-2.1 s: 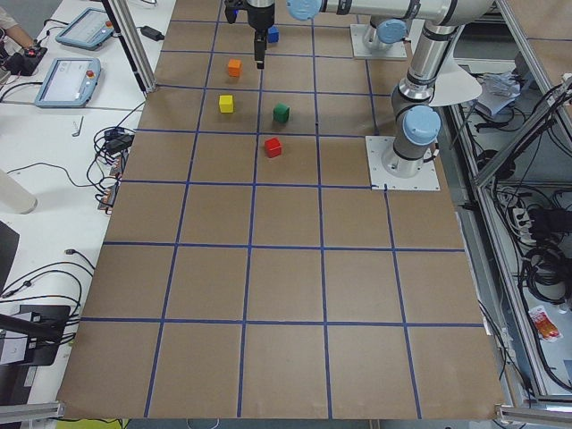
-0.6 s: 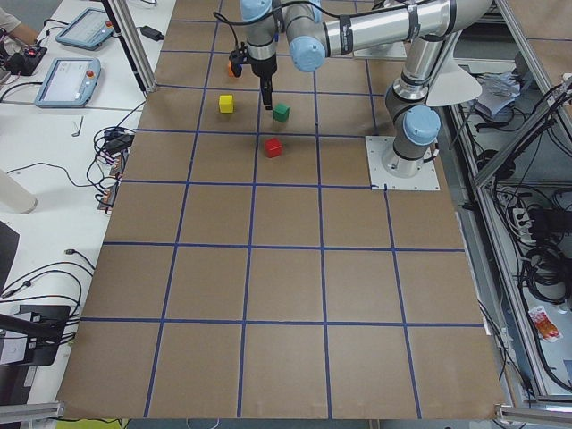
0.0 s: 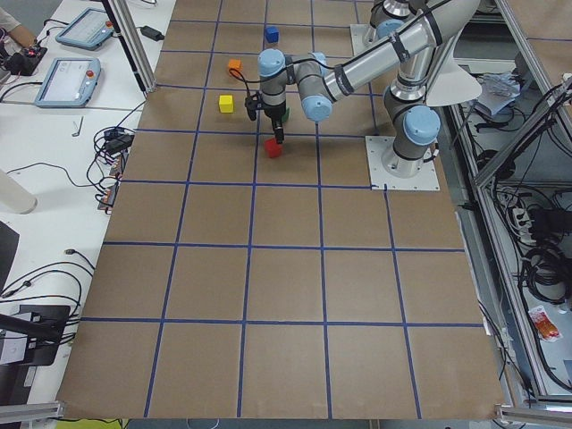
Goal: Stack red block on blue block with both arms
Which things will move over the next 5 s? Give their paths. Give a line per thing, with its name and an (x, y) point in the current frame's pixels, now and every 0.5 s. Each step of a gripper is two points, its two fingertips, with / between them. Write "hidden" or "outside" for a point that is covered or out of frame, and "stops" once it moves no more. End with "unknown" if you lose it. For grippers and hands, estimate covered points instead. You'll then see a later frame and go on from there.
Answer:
red block: (273, 147) (273, 147) (267, 142) (262, 119) (257, 93) (257, 84) stops
robot's left gripper: (280, 144)/(276, 127) (282, 155)/(278, 139) (273, 150)/(272, 140) (262, 115)/(263, 105) (260, 90)/(262, 81) (264, 92)/(265, 84) (261, 91)/(263, 77) (254, 91)/(257, 75) (266, 77)/(269, 60) (268, 68)/(270, 50) (267, 69)/(269, 51)
robot's right gripper: outside outside outside outside outside outside outside outside outside outside (278, 3)/outside

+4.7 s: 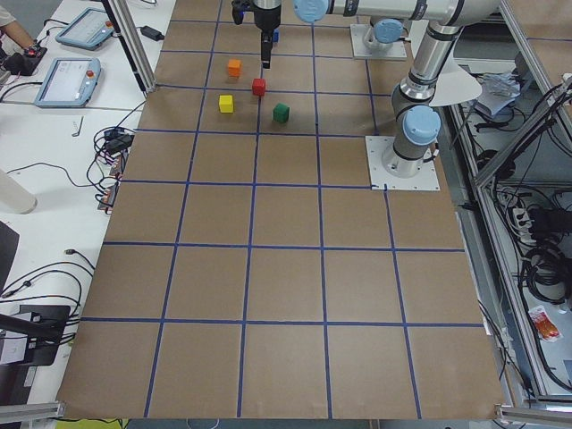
red block: (258, 87) (258, 87) (258, 87) (258, 87) (258, 87) (258, 87) (258, 81) (257, 55) (256, 29) hidden hidden
robot's right gripper: outside (272, 13)/(276, 4) (267, 44)/(269, 33) (265, 68)/(269, 55) (260, 85)/(264, 73) (261, 92)/(265, 78) (261, 96)/(265, 84) (261, 88)/(264, 81) (259, 40)/(262, 33) (265, 14)/(266, 8) (271, 16)/(270, 11)

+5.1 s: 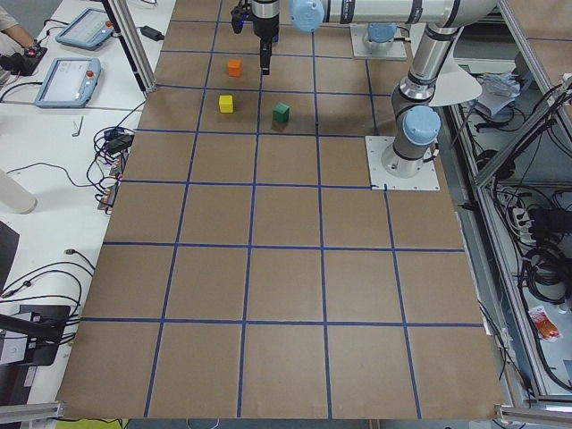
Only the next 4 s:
robot's right gripper: (272, 19)/(271, 14) (275, 28)/(273, 22) (277, 30)/(275, 24) (278, 30)/(275, 24) (278, 22)/(275, 12) outside outside outside outside

